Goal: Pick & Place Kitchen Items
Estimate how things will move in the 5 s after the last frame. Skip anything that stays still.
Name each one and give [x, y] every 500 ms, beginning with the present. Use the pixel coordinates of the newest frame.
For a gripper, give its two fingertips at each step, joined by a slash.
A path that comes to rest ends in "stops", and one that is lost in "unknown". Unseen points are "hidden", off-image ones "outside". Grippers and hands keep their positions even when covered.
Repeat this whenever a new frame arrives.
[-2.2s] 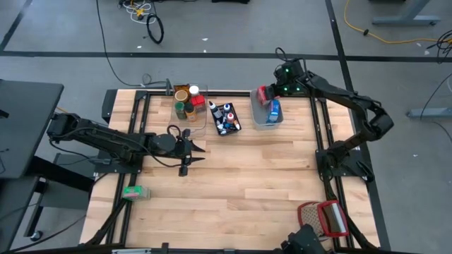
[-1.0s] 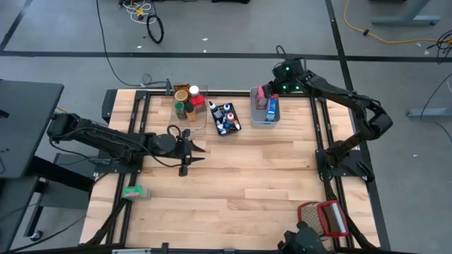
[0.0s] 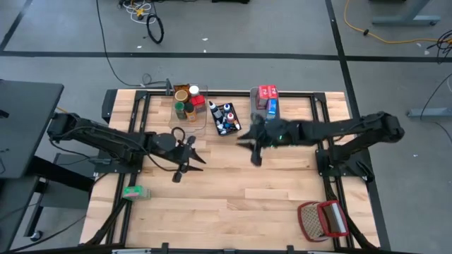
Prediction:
robot's left gripper: [206, 163]/[203, 170] [193, 171]/[190, 181] [163, 182]/[161, 192] [141, 184]/[141, 194] [134, 188]/[134, 198] [135, 187]/[135, 197] [135, 185]/[136, 195] [131, 186]/[131, 199] [133, 184]/[132, 200] [134, 190]/[135, 202] [142, 188]/[142, 195]
robot's right gripper: [236, 143]/[237, 138] [220, 165]/[220, 159] [213, 166]/[213, 154] [212, 166]/[212, 153] [212, 162]/[212, 149] stops

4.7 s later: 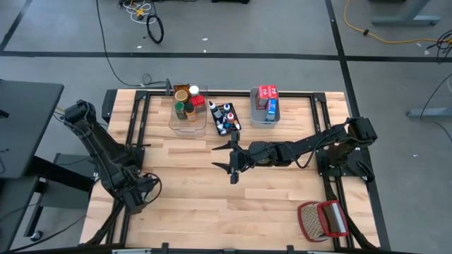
green box: [138, 193] [148, 190] [180, 181] [194, 177] [198, 173] [199, 170] [200, 169] [209, 156] [238, 125] [252, 105] [262, 99]
robot's left gripper: [136, 190]/[137, 199] [149, 184]/[150, 191] [174, 178]/[173, 185] [186, 173]/[185, 180] [194, 167]/[193, 174] [196, 166]/[194, 173] [196, 163]/[194, 173] [192, 144]/[194, 156] [172, 124]/[176, 135] [177, 130]/[180, 141] [179, 130]/[183, 142]
robot's right gripper: [212, 163]/[212, 149] [211, 161]/[211, 148] [204, 171]/[204, 159] [192, 179]/[191, 166] [191, 178]/[192, 163] [192, 173]/[192, 162] [193, 171]/[193, 163] [203, 162]/[205, 154] [232, 127]/[238, 121] [249, 102]/[256, 100] [257, 96]/[264, 94]

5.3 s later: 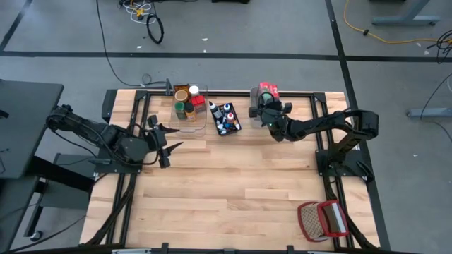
green box: [266, 99] [267, 103] [264, 106] [262, 109] stops
robot's left gripper: [179, 130]/[182, 142] [179, 131]/[183, 142] [180, 132]/[183, 143] [178, 132]/[181, 143] [160, 121]/[163, 132] [161, 125]/[163, 136] [163, 132]/[164, 143] [167, 135]/[168, 147] [171, 138]/[173, 149] [174, 132]/[177, 143] [176, 133]/[178, 144]
robot's right gripper: [262, 96]/[269, 95] [260, 98]/[269, 97] [258, 98]/[270, 96] [252, 100]/[264, 95] [246, 137]/[253, 123] [263, 166]/[261, 150] [272, 173]/[267, 158] [284, 165]/[281, 150] [287, 162]/[284, 148] [288, 164]/[286, 149] [284, 164]/[282, 150]

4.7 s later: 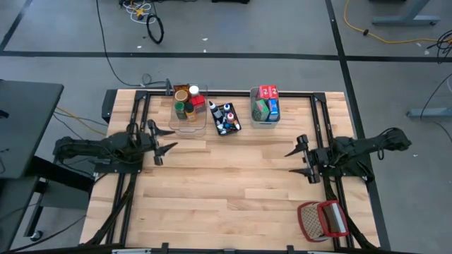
robot's right gripper: [289, 171]/[285, 156] [281, 159]/[281, 146] stops

